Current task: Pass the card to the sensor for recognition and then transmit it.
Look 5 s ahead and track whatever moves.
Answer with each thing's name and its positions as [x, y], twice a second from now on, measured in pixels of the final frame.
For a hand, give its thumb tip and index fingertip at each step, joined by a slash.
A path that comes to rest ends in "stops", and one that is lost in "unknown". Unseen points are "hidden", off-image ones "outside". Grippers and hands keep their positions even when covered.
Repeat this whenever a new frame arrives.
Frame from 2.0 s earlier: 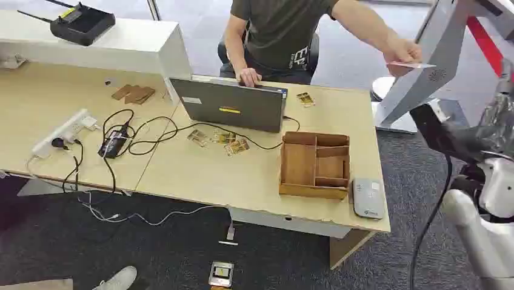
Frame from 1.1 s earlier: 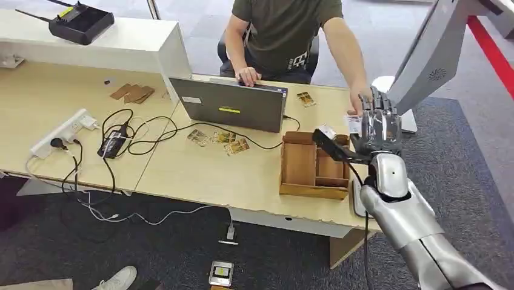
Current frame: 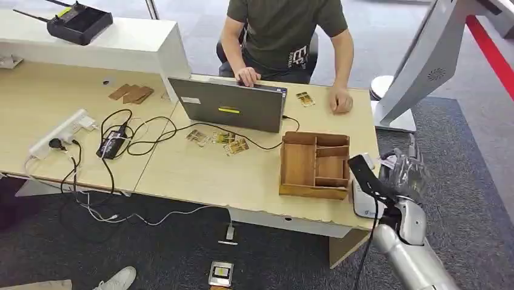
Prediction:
white card: [391, 163] [388, 196] [372, 205] [381, 193] [376, 159] [342, 127] [311, 115] [307, 109] [319, 91] [336, 85] [322, 96]
robot hand: [383, 158]/[397, 150] [382, 191]/[397, 185] [364, 201]/[375, 192] [373, 188]/[385, 180] [366, 154]/[380, 145] [332, 124]/[343, 113] [304, 115]/[311, 103] [291, 125]/[297, 101] [285, 137]/[288, 88] [304, 150]/[305, 95] [315, 190]/[314, 133]
human hand on the right: [333, 109]/[339, 111] [328, 108]/[335, 111] [328, 108]/[335, 111] [328, 108]/[335, 111] [329, 108]/[335, 111] [326, 92]/[332, 94] [305, 85]/[310, 93] [301, 96]/[307, 102] [311, 84]/[317, 92] [327, 73]/[334, 82] [315, 86]/[319, 96]

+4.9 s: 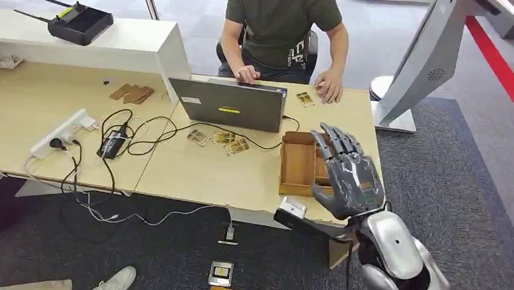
robot hand: [315, 188]/[313, 131] [317, 194]/[317, 141] [319, 201]/[321, 151] [325, 206]/[332, 160] [331, 209]/[340, 166] [329, 209]/[337, 166] [328, 207]/[337, 165] [326, 205]/[337, 163] [328, 200]/[335, 167] [330, 194]/[334, 172] [328, 190]/[334, 176]
human hand on the right: [316, 86]/[320, 95] [312, 89]/[316, 100] [308, 93]/[312, 104] stops

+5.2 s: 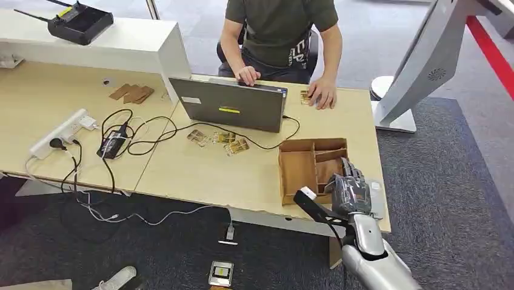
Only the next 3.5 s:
brown card: [330, 183] [333, 177] [341, 166] [323, 147] [315, 123] [315, 109] [316, 104] [318, 83]
robot hand: [327, 189]/[335, 176] [333, 179]/[341, 167] [343, 163]/[352, 153] [324, 143]/[336, 134] [314, 118]/[327, 107] [315, 105]/[325, 94] [313, 102]/[322, 92] [321, 116]/[338, 83]
human hand on the right: [308, 95]/[311, 105] [308, 95]/[311, 105] [308, 95]/[311, 105] [308, 95]/[311, 105] [309, 86]/[317, 94] [304, 90]/[313, 99] [306, 95]/[313, 102] [317, 75]/[324, 80]

